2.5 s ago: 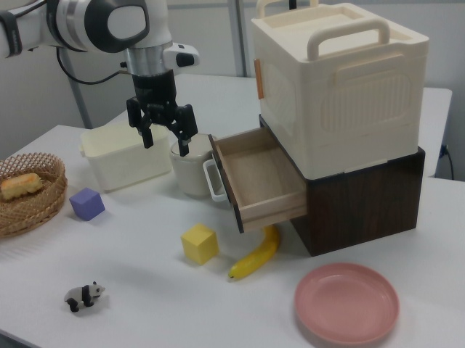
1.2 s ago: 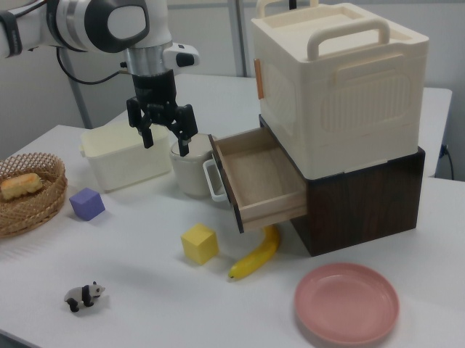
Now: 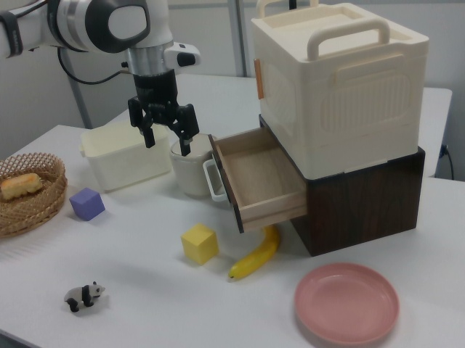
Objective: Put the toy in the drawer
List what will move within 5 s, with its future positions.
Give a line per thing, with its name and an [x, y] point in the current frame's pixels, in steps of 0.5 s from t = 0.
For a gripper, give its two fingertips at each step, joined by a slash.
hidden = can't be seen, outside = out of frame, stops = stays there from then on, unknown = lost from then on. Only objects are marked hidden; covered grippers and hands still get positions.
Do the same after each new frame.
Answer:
gripper: [186, 154]/[153, 147] [185, 155]/[153, 148] [186, 157]/[153, 150] [185, 159]/[153, 153] [185, 160]/[153, 153] [191, 169]/[158, 164] [166, 166]/[133, 162] [132, 166]/[98, 162] [117, 186]/[88, 181] [106, 204]/[80, 198] [105, 199]/[81, 193]

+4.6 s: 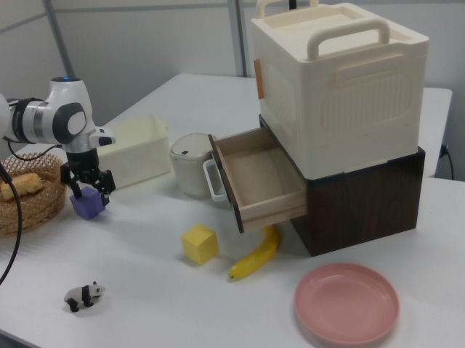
gripper: [105, 204]/[80, 198] [106, 199]/[81, 193] [111, 197]/[86, 190] [107, 197]/[83, 191] [101, 199]/[76, 193] [99, 202]/[76, 197] [94, 206]/[81, 203] [106, 189]/[94, 186] [125, 173]/[107, 169] [126, 179]/[97, 174] [130, 205]/[98, 200]

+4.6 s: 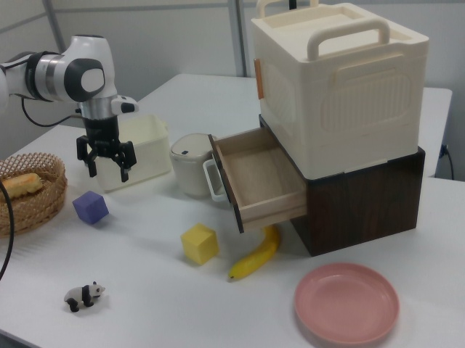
panda toy: [84, 297] [84, 297] [84, 297] [84, 297] [84, 297] [84, 295] [82, 286] [80, 277] [93, 271] [118, 267] [143, 264]
gripper: [124, 182]/[95, 177] [128, 210]/[96, 204] [114, 236]/[86, 224] [101, 258]/[79, 244] [96, 277]/[76, 264] [92, 293]/[74, 281] [89, 292]/[82, 287] [89, 291]/[82, 286] [83, 225]/[76, 221] [106, 165]/[105, 164] [151, 163]/[148, 161]

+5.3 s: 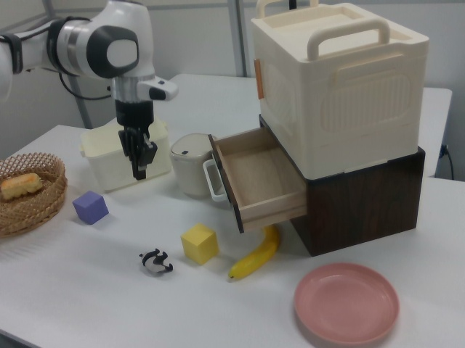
gripper: [142, 178]/[140, 176] [149, 200]/[139, 196] [173, 207]/[139, 201] [182, 214]/[143, 217] [175, 236]/[140, 244] [167, 255]/[134, 264] [165, 263]/[139, 270] [162, 262]/[143, 268] [158, 242]/[140, 247] [162, 245]/[135, 252] [167, 254]/[140, 260]

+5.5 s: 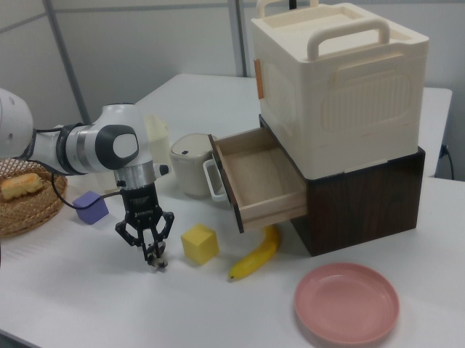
panda toy: [156, 255] [150, 211] [143, 168] [188, 142] [221, 152] [250, 169] [267, 174] [272, 175] stops
gripper: [158, 257]/[148, 260] [156, 247]/[151, 249] [139, 176]/[133, 177] [185, 140]/[179, 141] [235, 151]/[230, 151] [251, 172]/[246, 172] [261, 155]/[235, 153] [199, 140]/[168, 134] [196, 148]/[164, 143] [196, 148]/[164, 143] [200, 150]/[169, 144]

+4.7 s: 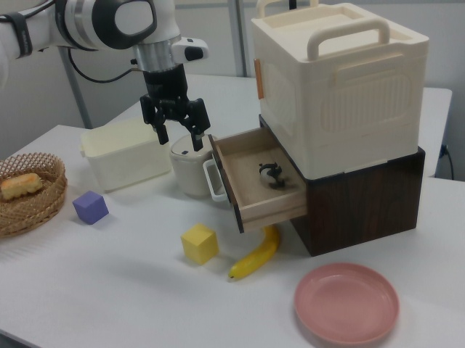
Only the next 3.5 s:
gripper: [198, 150]/[167, 144] [202, 150]/[171, 144] [200, 150]/[168, 144] [201, 150]/[170, 144] [202, 151]/[171, 144] [206, 150]/[175, 144] [208, 156]/[177, 150] [209, 155]/[178, 149]

